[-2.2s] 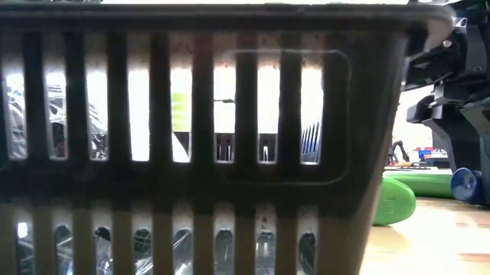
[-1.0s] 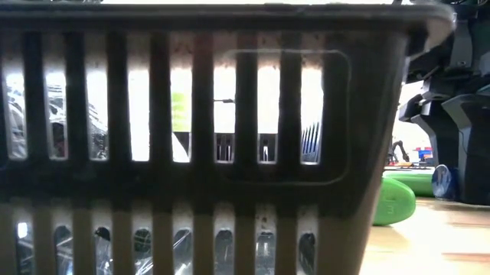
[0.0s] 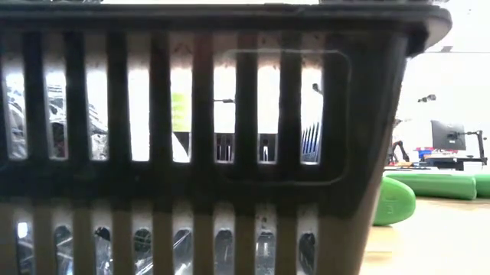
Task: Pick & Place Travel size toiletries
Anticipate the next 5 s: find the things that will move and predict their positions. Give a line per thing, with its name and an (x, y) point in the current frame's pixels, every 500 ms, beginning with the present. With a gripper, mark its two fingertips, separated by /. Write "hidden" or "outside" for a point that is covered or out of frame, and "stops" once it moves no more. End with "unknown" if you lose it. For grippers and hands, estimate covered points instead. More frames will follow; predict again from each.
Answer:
black robot gripper: (345, 126)/(360, 131) (306, 121)/(322, 125) (268, 116)/(283, 119) (238, 111)/(253, 114) (239, 107)/(254, 110) (241, 102)/(255, 105) (217, 103)/(262, 113) (187, 106)/(270, 124) (209, 106)/(284, 118) (244, 99)/(299, 105) (279, 92)/(315, 92)

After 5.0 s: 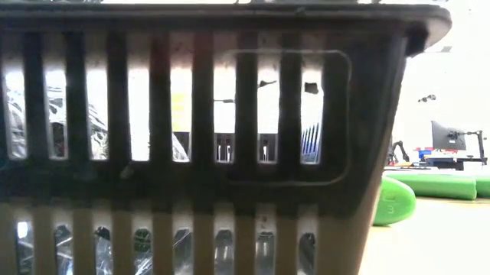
black robot gripper: (279, 92)/(315, 92) (342, 65)/(369, 70) (370, 67)/(393, 71) (368, 71)/(391, 75) (357, 78)/(380, 82) (350, 83)/(373, 86) (348, 84)/(371, 88) (348, 84)/(371, 88) (348, 84)/(371, 88) (348, 86)/(371, 89) (346, 92)/(370, 96)

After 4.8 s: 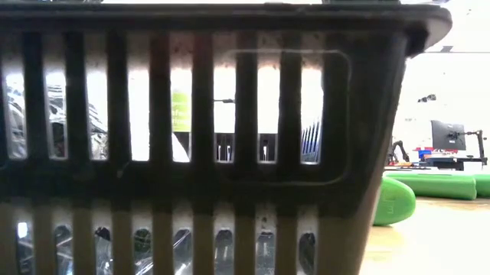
black robot gripper: (348, 88)/(371, 92) (343, 99)/(367, 103) (337, 110)/(363, 113) (331, 128)/(358, 131) (325, 153)/(356, 156) (325, 173)/(356, 176) (325, 178)/(356, 181) (327, 181)/(355, 183) (331, 184)/(351, 186) stops

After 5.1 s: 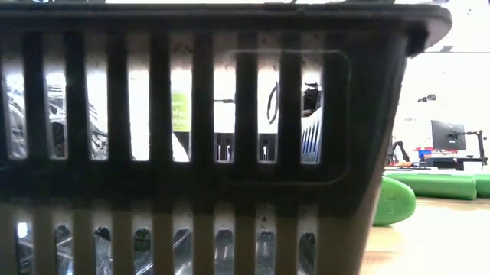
green toiletry tube: hidden hidden hidden hidden hidden (224, 92) (229, 103) (235, 121) hidden hidden hidden
black robot gripper: (332, 185)/(348, 186) (329, 166)/(344, 167) (314, 131)/(328, 133) (294, 94)/(309, 96) (270, 71)/(284, 74) (235, 79)/(248, 81) (224, 101)/(239, 101) (230, 124)/(249, 124) (230, 121)/(258, 121) (234, 95)/(269, 96) (278, 96)/(307, 97)

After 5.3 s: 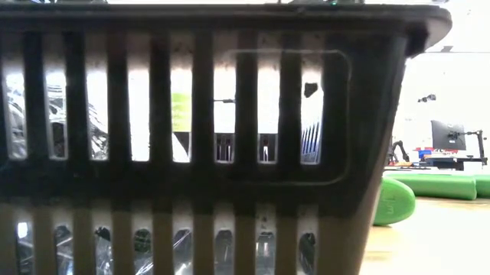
black robot gripper: (307, 96)/(333, 98) (362, 107)/(378, 108) (417, 118)/(423, 118) (443, 130)/(450, 131) (461, 141)/(468, 142) (453, 151)/(458, 154) (444, 161)/(449, 166) (450, 179)/(456, 186) (449, 189)/(456, 195) stops

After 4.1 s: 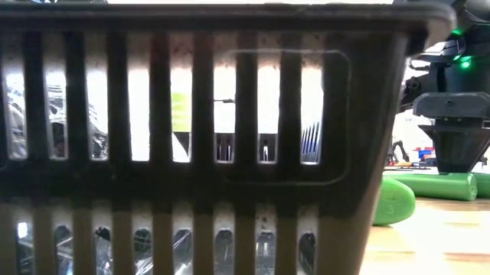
green toiletry tube: (475, 186) (475, 186) (475, 186) (475, 186) (475, 186) (475, 185) (386, 152) hidden hidden hidden (237, 102)
black robot gripper: (449, 190)/(456, 196) (450, 191)/(456, 197) (451, 193)/(457, 197) (451, 193)/(457, 197) (451, 193)/(457, 197) (452, 192)/(458, 196) (379, 148)/(387, 154) (336, 107)/(347, 111) (296, 89)/(307, 92) (255, 92)/(268, 96) (232, 104)/(251, 108)

